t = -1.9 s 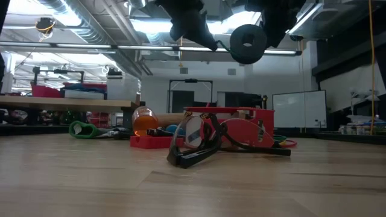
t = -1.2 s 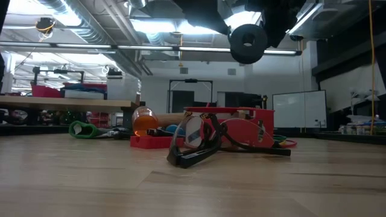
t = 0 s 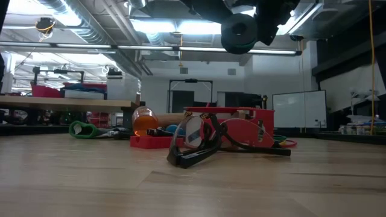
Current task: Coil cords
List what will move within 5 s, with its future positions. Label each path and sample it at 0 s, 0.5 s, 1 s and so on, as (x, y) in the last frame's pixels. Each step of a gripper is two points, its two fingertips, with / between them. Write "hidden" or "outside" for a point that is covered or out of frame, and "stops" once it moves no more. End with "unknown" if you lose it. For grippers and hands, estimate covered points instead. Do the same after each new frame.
black spool with green cord: (239, 34) (241, 36) (244, 37) (242, 34) (237, 33) (224, 34) (177, 33) (138, 46) (118, 68) (97, 90) (98, 112)
robot's left gripper: (235, 25)/(236, 26) (231, 31)/(232, 32) (232, 35)/(232, 35) (231, 35)/(231, 35) (222, 30)/(222, 30) (218, 34)/(218, 34) (165, 31)/(165, 31) (122, 22)/(122, 22) (105, 56)/(105, 56) (78, 89)/(78, 89) (78, 125)/(78, 125)
robot's right gripper: (248, 44)/(248, 44) (249, 43)/(249, 44) (250, 43)/(250, 44) (250, 44)/(250, 44) (243, 25)/(243, 26) (246, 23)/(246, 25) (268, 31)/(267, 32) (279, 19)/(278, 20) outside outside outside

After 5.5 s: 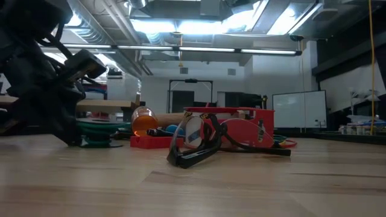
robot's left gripper: (74, 146)/(75, 145) (59, 151)/(72, 143) (41, 146)/(48, 141) (103, 42)/(104, 38) (94, 20)/(93, 17) (96, 42)/(95, 40) (90, 36)/(88, 34) (99, 36)/(98, 35) (108, 45)/(107, 44) (109, 53)/(108, 52) (104, 74)/(103, 73)
robot's right gripper: outside outside outside outside outside outside outside (320, 12)/(318, 15) (308, 42)/(306, 44) (300, 62)/(299, 64) (299, 77)/(298, 78)

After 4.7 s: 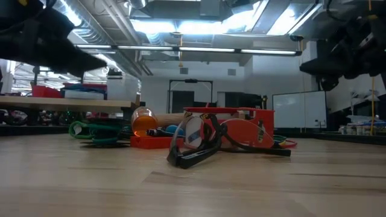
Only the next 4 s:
robot's left gripper: (106, 64)/(105, 63) (104, 74)/(103, 73) (104, 74)/(103, 74) (102, 49)/(101, 49) stops
robot's right gripper: (301, 68)/(299, 70) (299, 78)/(298, 80) (299, 78)/(298, 80) (300, 69)/(299, 70) (303, 56)/(301, 58) stops

